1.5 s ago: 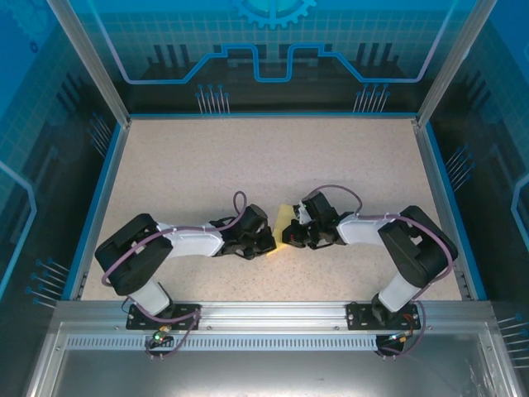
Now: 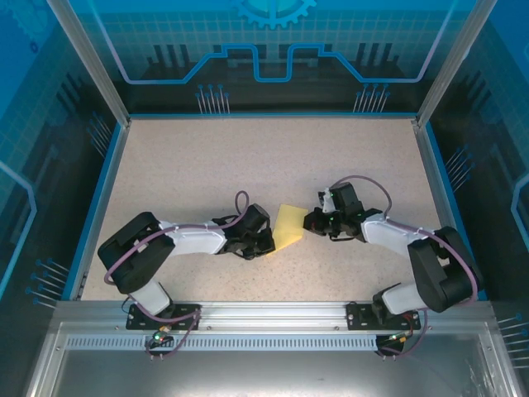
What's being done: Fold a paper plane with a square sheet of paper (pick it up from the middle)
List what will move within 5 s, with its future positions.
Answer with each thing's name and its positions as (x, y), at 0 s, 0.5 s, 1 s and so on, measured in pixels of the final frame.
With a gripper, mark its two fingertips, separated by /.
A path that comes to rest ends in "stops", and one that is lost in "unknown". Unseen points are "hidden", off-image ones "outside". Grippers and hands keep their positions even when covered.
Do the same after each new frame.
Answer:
robot's left gripper: (271, 249)/(271, 249) (272, 248)/(272, 248) (274, 246)/(274, 246) (273, 248)/(273, 248) (263, 257)/(263, 257) (266, 239)/(269, 238) (278, 230)/(280, 230) (273, 232)/(273, 232) stops
robot's right gripper: (303, 225)/(303, 225) (284, 239)/(284, 239) (284, 239)/(284, 239) (285, 240)/(285, 240) (283, 240)/(283, 240) (286, 229)/(289, 230) (301, 225)/(313, 231) (297, 228)/(309, 235) (294, 229)/(301, 234) (291, 227)/(295, 231) (294, 230)/(294, 230)

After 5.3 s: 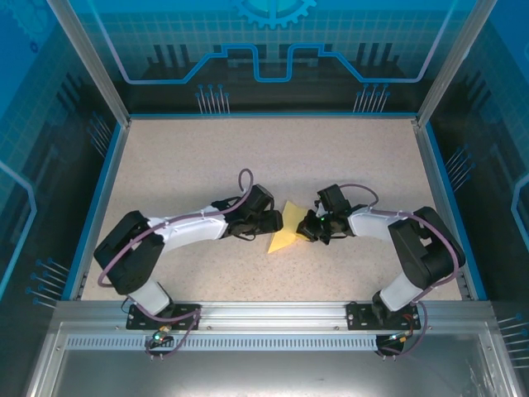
robot's left gripper: (261, 226)/(277, 223) (255, 225)/(282, 226) (258, 221)/(279, 232) (265, 227)/(281, 242) (270, 228)/(279, 238) (274, 232)/(276, 235) (276, 239)/(277, 240) (277, 244)/(277, 244) (273, 248)/(274, 248) stops
robot's right gripper: (298, 234)/(298, 234) (298, 230)/(298, 230) (297, 225)/(297, 225) (290, 219)/(290, 219) (289, 219)/(289, 219) (284, 215)/(294, 225) (291, 218)/(304, 227) (293, 226)/(302, 231) (287, 232)/(294, 235) (282, 232)/(289, 235) (282, 231)/(287, 234)

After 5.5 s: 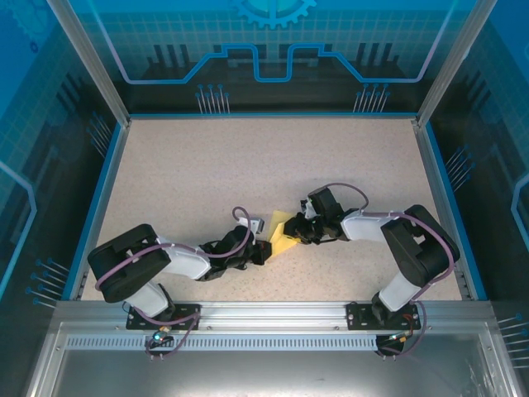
robot's left gripper: (270, 247)/(271, 247) (270, 247)/(271, 247) (270, 246)/(270, 246) (268, 246)/(268, 246) (267, 245)/(267, 245) (265, 245)/(267, 245) (256, 239)/(262, 238) (269, 237)/(270, 237) (268, 239)/(268, 239) (267, 241)/(268, 241) (265, 233)/(266, 233)

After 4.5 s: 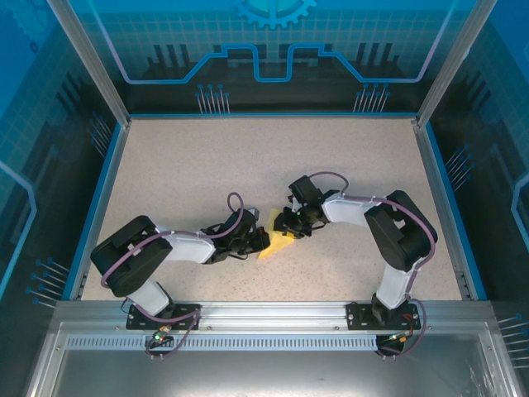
robot's right gripper: (277, 231)/(285, 235) (277, 232)/(285, 235) (276, 231)/(285, 235) (276, 232)/(285, 235) (276, 232)/(285, 235) (276, 232)/(285, 236) (277, 233)/(285, 236) (277, 233)/(285, 236) (276, 232)/(285, 235) (280, 223)/(286, 225) (274, 230)/(274, 230)

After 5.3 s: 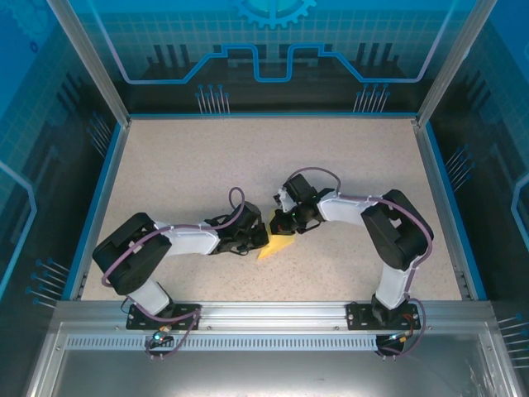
robot's right gripper: (272, 233)/(272, 233) (274, 235)/(274, 235) (275, 235)/(275, 235) (275, 235)/(275, 235) (275, 234)/(275, 234) (275, 234)/(275, 234) (275, 234)/(275, 234) (273, 232)/(273, 232) (273, 238)/(273, 238) (280, 225)/(280, 225) (275, 219)/(275, 219)

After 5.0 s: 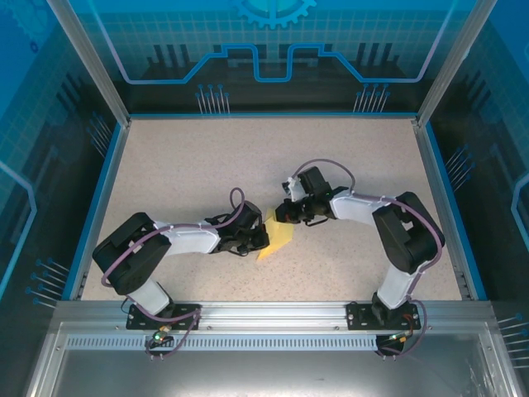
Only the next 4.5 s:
robot's right gripper: (276, 219)/(276, 219) (275, 227)/(275, 227) (292, 204)/(292, 204) (285, 206)/(285, 206) (273, 224)/(273, 224) stops

